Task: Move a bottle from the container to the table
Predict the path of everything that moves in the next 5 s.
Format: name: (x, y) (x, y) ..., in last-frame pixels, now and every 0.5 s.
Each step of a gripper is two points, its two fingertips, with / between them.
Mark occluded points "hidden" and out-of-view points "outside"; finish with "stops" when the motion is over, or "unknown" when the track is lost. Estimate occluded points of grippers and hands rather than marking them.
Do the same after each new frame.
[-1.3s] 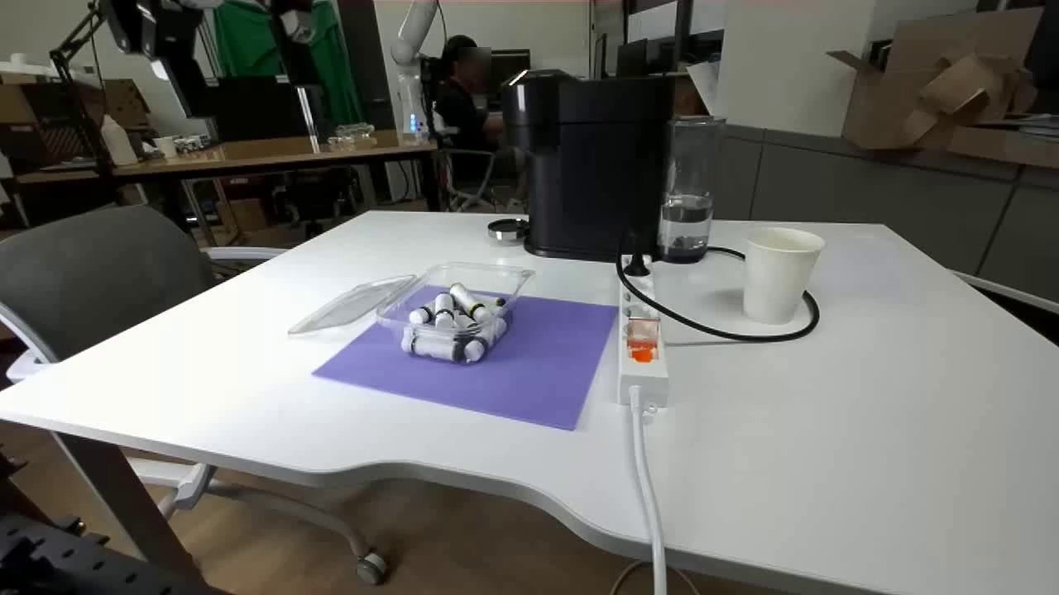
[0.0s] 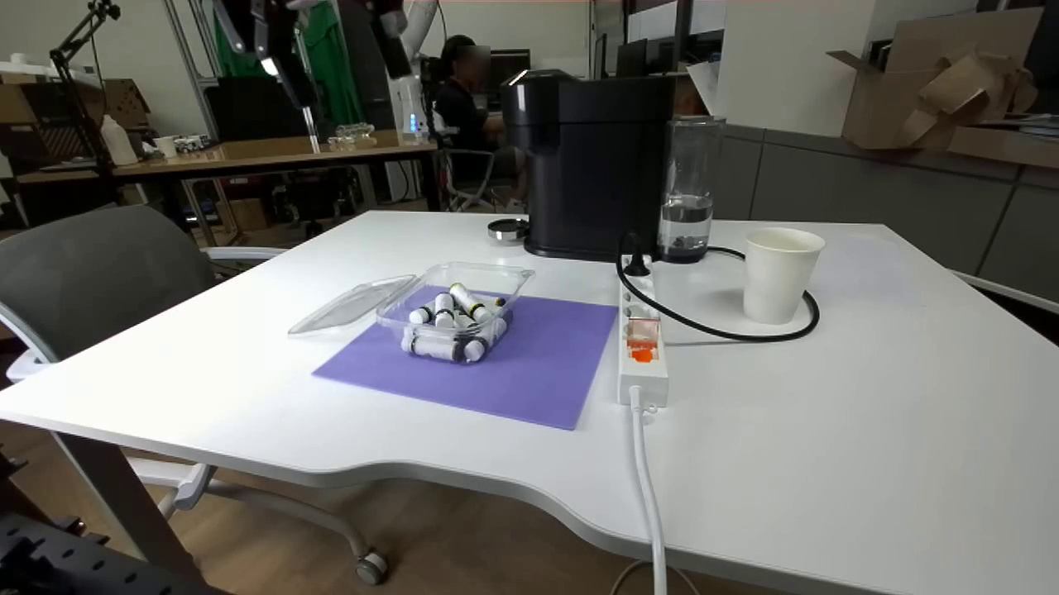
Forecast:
small white bottle with dark bands: (444, 311) (444, 311) (444, 311) (444, 311) (444, 311) (444, 311) (444, 311) (442, 311) (443, 296) (453, 277) (483, 278)
black two-finger gripper: (311, 126)/(407, 102) (363, 157)/(452, 141) (387, 194)/(470, 182) (379, 226)/(459, 215) (383, 249)/(463, 238) (392, 281)/(470, 271) (410, 308)/(466, 301) (426, 319)/(456, 313) (431, 304)/(455, 300) (440, 283)/(465, 280) (470, 284)/(495, 281)

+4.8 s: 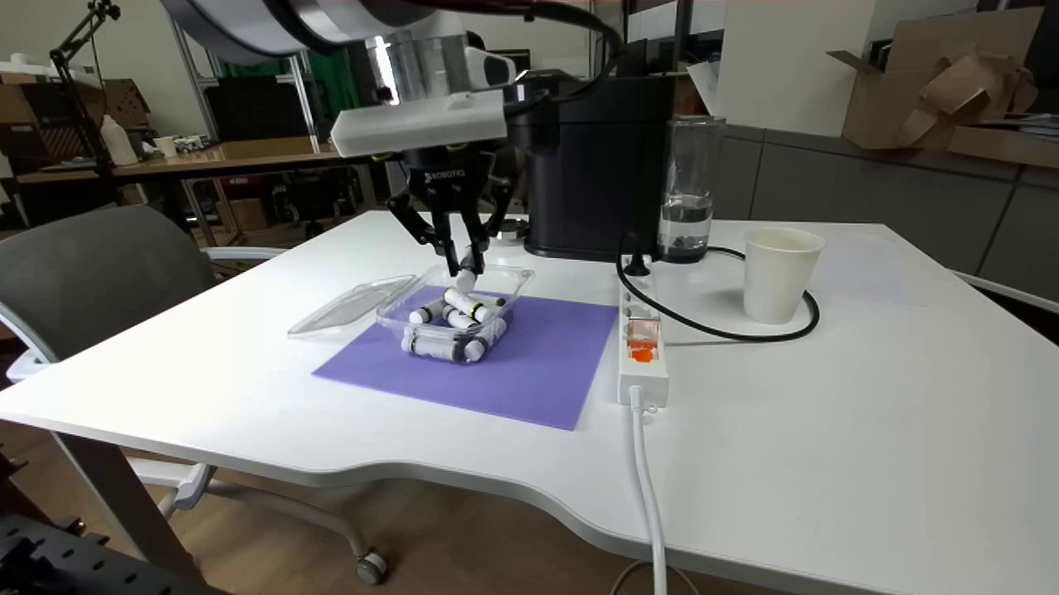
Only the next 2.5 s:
small white bottle with dark bands: (468, 269) (504, 292) (518, 334) (522, 344) (527, 354) (529, 360)
black two-finger gripper: (453, 276)/(480, 273) (492, 297)/(517, 295) (506, 337)/(531, 337) (499, 332)/(544, 335) (493, 327)/(557, 333) (488, 324)/(566, 332)

